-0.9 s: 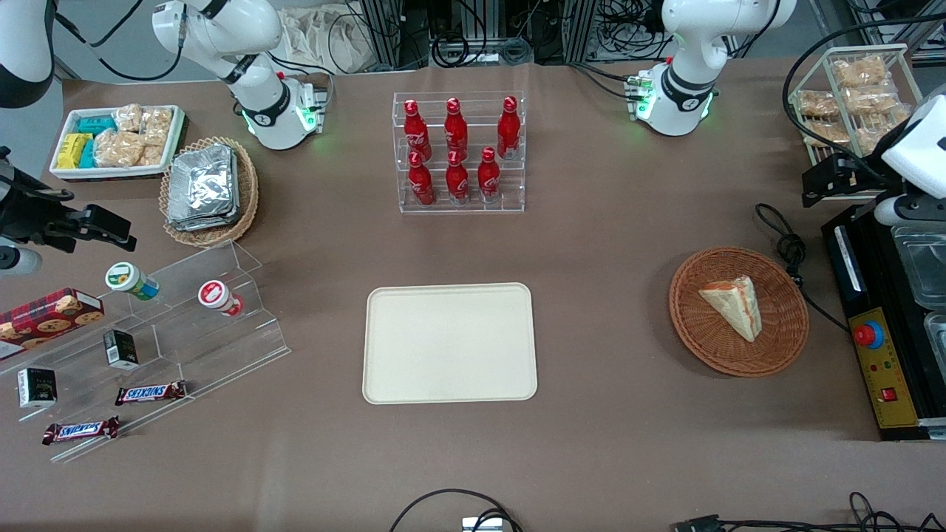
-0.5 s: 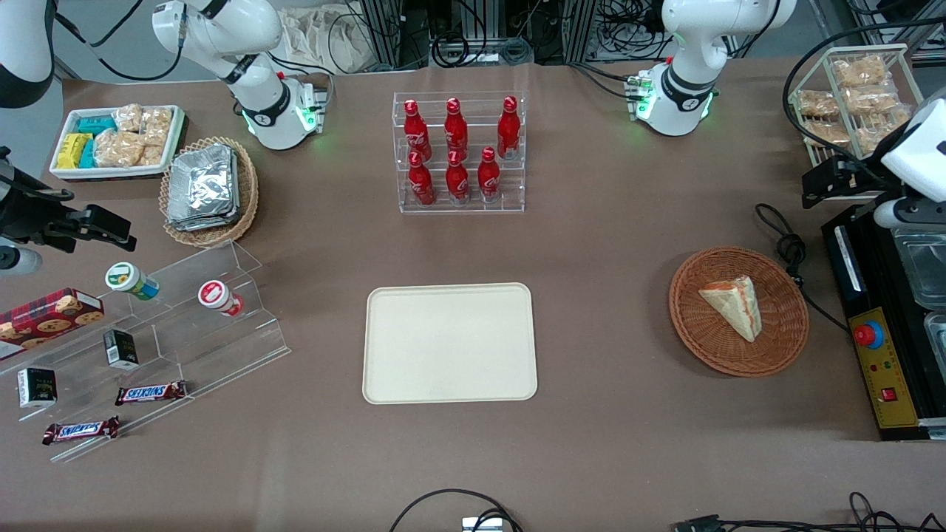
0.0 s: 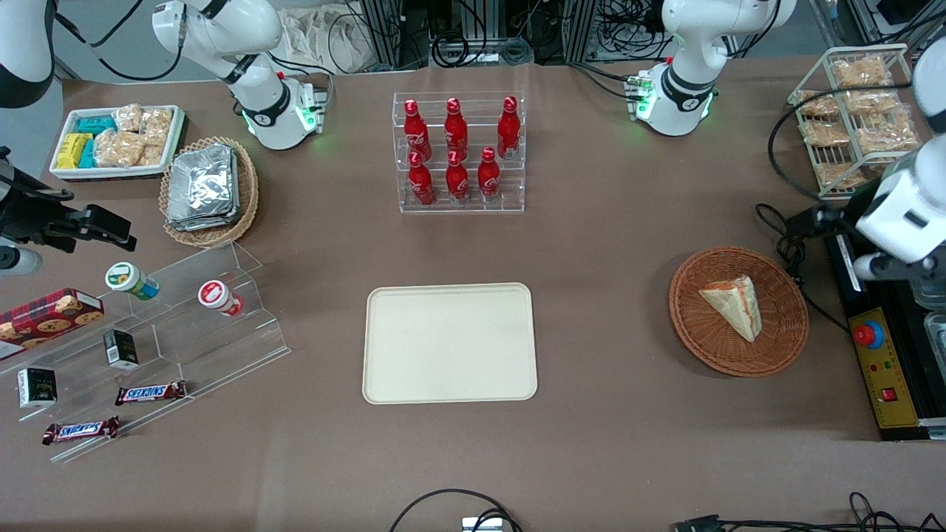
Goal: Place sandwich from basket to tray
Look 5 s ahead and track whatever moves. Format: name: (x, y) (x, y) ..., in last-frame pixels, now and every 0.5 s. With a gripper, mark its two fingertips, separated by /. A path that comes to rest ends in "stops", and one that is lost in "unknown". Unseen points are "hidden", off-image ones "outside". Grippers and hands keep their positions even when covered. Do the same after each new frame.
triangular sandwich: (735, 306) (735, 306) (735, 306) (735, 306) (737, 303) (740, 299) (723, 293) (672, 288) (621, 289) (574, 306) (528, 316)
gripper: (790, 238)/(850, 235) (759, 277)/(805, 263) (748, 284)/(784, 264) (733, 292)/(763, 269) (722, 302)/(748, 279) (727, 297)/(737, 288) (728, 274)/(735, 270) (673, 268)/(682, 266) (617, 264)/(627, 263) (569, 281)/(579, 281) (523, 291)/(534, 291)

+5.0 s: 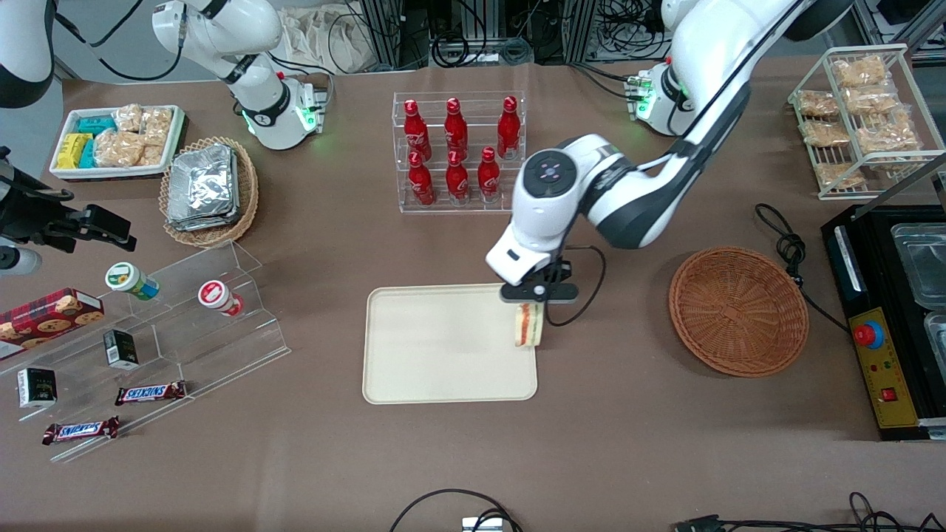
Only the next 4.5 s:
gripper: (523, 291)/(534, 291) (511, 302)/(521, 302) (508, 303)/(520, 303) (495, 306)/(532, 304) (520, 321)/(562, 311) (609, 338)/(654, 317) (703, 317)/(756, 297) (756, 293)/(815, 279) (797, 272)/(861, 267) (802, 219)/(869, 218)

